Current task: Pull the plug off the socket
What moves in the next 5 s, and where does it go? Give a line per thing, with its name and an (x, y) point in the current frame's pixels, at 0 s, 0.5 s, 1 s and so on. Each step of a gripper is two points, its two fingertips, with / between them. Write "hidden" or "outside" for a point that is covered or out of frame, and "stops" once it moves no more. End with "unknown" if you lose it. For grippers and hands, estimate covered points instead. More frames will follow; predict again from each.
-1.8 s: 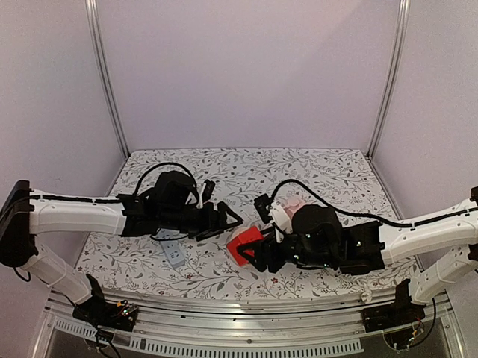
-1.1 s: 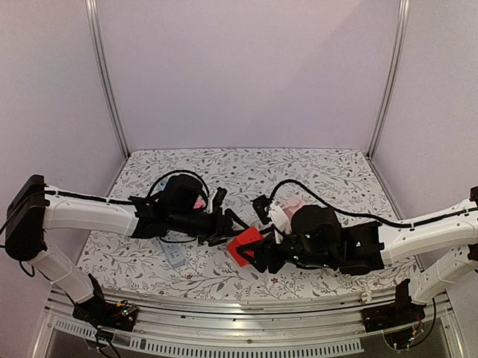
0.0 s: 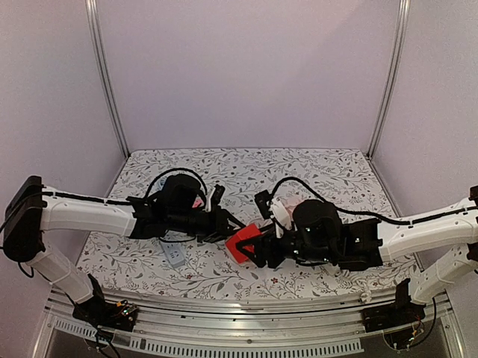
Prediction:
red cube plug: (244, 243) (241, 244) (238, 245) (237, 245) (237, 244) (237, 243) (235, 244) (235, 243) (248, 227) (261, 216) (243, 205)
round pink socket: (241, 245) (238, 248) (236, 248) (235, 248) (235, 247) (235, 247) (233, 246) (232, 247) (227, 258) (215, 258) (209, 263)
dark green cube plug: hidden hidden hidden (311, 227) hidden hidden hidden (310, 227) hidden (300, 234) (296, 234)
beige cube plug: hidden (329, 250) hidden hidden hidden hidden hidden hidden (327, 250) (320, 253) (317, 252)
white power strip: (316, 245) (314, 245) (314, 245) hidden (314, 245) (314, 245) hidden hidden (313, 246) (307, 248) (303, 248)
robot's left gripper: (240, 233)/(245, 230) (235, 234)/(240, 232) (234, 235)/(239, 232) (233, 234)/(239, 231) (233, 233)/(239, 230) (232, 232)/(238, 230) (231, 233)/(237, 230) (229, 232)/(235, 230) (224, 241)/(230, 239) (211, 240)/(217, 239) (206, 247)/(211, 246)
robot's right gripper: (237, 244)/(253, 234) (236, 241)/(250, 235) (232, 244)/(248, 236) (229, 247)/(247, 236) (229, 245)/(248, 235) (231, 240)/(248, 234) (228, 244)/(246, 235) (226, 246)/(245, 234) (238, 229)/(257, 221) (254, 215)/(274, 208) (243, 194)/(262, 191)

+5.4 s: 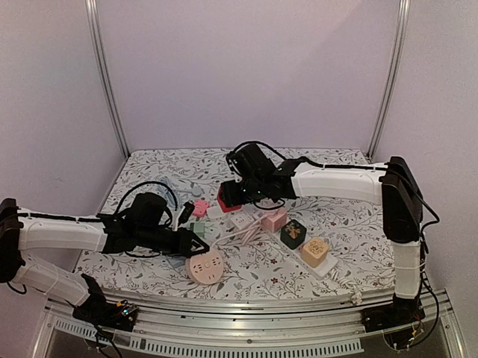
red cube plug: (230, 198) (227, 208) (227, 215) stops
round pink socket: (205, 266) (204, 266) (204, 266) (198, 264) (200, 270) (201, 274) stops
dark green cube plug: (293, 234) (293, 234) (293, 234) (285, 234) (285, 234) (285, 234) (285, 234) (283, 236) (279, 231) (275, 224) (261, 216)
beige cube plug: (314, 252) (314, 252) (314, 252) (306, 253) (305, 254) stops
white power strip: (300, 248) (300, 248) (300, 248) (293, 249) stops
pink cube plug: (274, 219) (274, 219) (273, 219) (267, 219) stops
robot's left gripper: (202, 249)/(208, 248) (203, 249)/(208, 249) (201, 249)/(206, 248) (194, 247)/(199, 245) (178, 248)/(196, 243) (185, 202)/(204, 202) (204, 177)/(220, 182) (214, 194)/(229, 203) (236, 201)/(254, 211) (234, 204)/(253, 214) (163, 177)/(184, 181)
robot's right gripper: (222, 195)/(240, 192) (216, 202)/(233, 199) (212, 204)/(236, 200) (227, 191)/(255, 185) (281, 216)/(309, 206) (282, 222)/(308, 212) (275, 238)/(296, 228) (275, 240)/(290, 231) (266, 230)/(283, 219) (268, 231)/(285, 220) (252, 212)/(271, 202)

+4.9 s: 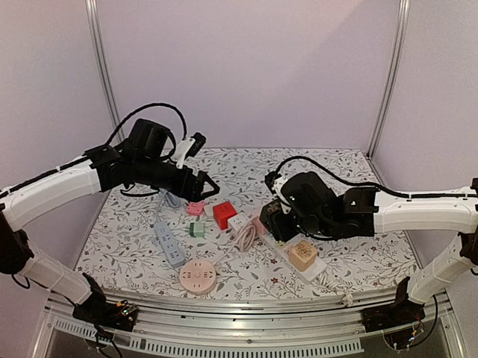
dark green cube plug: (273, 217) (231, 215) (208, 229) (207, 238) (205, 233) (203, 228) stops
small mint green adapter: (197, 230) (197, 230) (197, 230) (197, 230) (192, 226) (187, 222) (187, 222) (187, 222) hidden hidden hidden
robot's left gripper: (198, 182)/(218, 190) (124, 187)/(149, 188) (114, 191)/(140, 189) (116, 192)/(142, 191) (120, 195)/(146, 194) (123, 197)/(148, 196) (145, 204)/(168, 207) (185, 210)/(211, 214) (204, 210)/(231, 211) (201, 211)/(228, 211) (198, 212)/(226, 213)
robot's right gripper: (264, 222)/(282, 211) (220, 225)/(237, 213) (201, 237)/(216, 226) (202, 246)/(216, 235) (199, 248)/(219, 233) (194, 248)/(216, 231) (216, 226)/(243, 208) (279, 243)/(307, 226) (286, 248)/(313, 233) (284, 258)/(309, 244) (287, 258)/(311, 246)

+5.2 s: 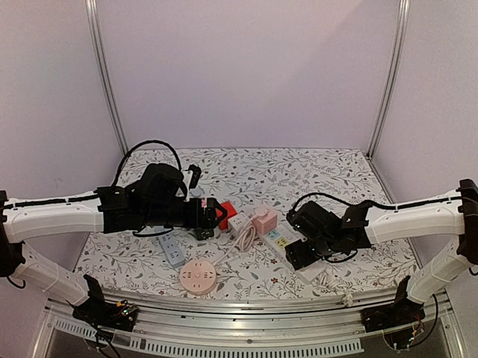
red cube plug: (225, 215) (225, 215) (220, 209) (212, 206) (208, 205) stops
round pink socket: (198, 276) (199, 276) (194, 274) (189, 275) (188, 275) (191, 274) (192, 273) (193, 272) (194, 271) stops
dark green cube plug: (202, 227) (202, 227) (202, 227) (196, 229) (190, 230) hidden hidden hidden hidden hidden hidden
beige cube plug: (302, 256) (302, 256) (283, 250) (271, 252) (264, 252) (261, 252) stops
white power strip: (291, 251) (290, 251) (273, 247) (262, 247) (256, 248) (253, 248) stops
pink cube plug: (264, 221) (264, 221) (250, 215) (242, 214) (238, 213) stops
white cube plug: (239, 225) (239, 225) (225, 222) hidden hidden hidden hidden hidden hidden hidden hidden
robot's left gripper: (199, 213)/(226, 213) (195, 213)/(223, 213) (194, 213)/(221, 211) (200, 218)/(227, 215) (209, 220)/(235, 217) (231, 234)/(252, 227) (225, 246)/(241, 238) (231, 250)/(244, 242) (234, 248)/(245, 242) stops
robot's right gripper: (288, 258)/(309, 247) (288, 260)/(305, 251) (269, 252)/(286, 245) (255, 254)/(272, 247) (250, 254)/(268, 249) (247, 249)/(264, 247) (246, 250)/(263, 248) stops

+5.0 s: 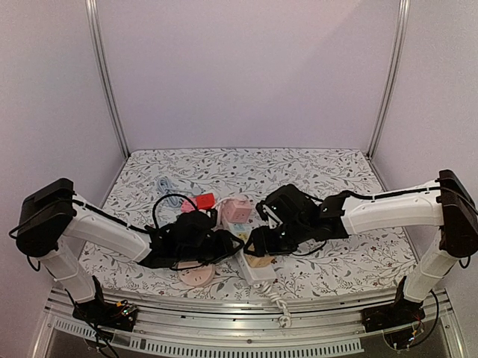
round pink socket: (196, 269) (190, 277) (184, 282) (185, 279) (186, 277) (189, 275) (191, 273) (192, 271) stops
pink cube plug: (238, 210) (233, 217) (231, 219) (231, 216) (233, 216) (237, 216) (237, 214) (238, 213) (240, 212) stops

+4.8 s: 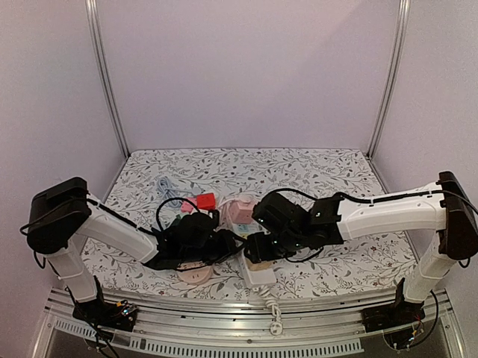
beige cube plug: (259, 255) (263, 251) (265, 244) (252, 236) hidden hidden hidden hidden (196, 243) stops
robot's left gripper: (237, 246)/(245, 241) (238, 249)/(245, 244) (227, 246)/(247, 239) (194, 211)/(218, 206) (132, 182)/(156, 179) (124, 192)/(150, 191) (120, 192)/(146, 190) (121, 192)/(147, 191) (122, 192)/(148, 191) (121, 188)/(145, 187) (149, 164)/(172, 166)
robot's right gripper: (246, 253)/(265, 250) (248, 247)/(267, 246) (255, 239)/(274, 237) (248, 232)/(267, 229) (207, 241)/(226, 235) (181, 245)/(199, 237) (181, 243)/(197, 235) (182, 240)/(201, 230) (173, 237)/(197, 223) (207, 210)/(238, 198) (240, 230)/(269, 220)

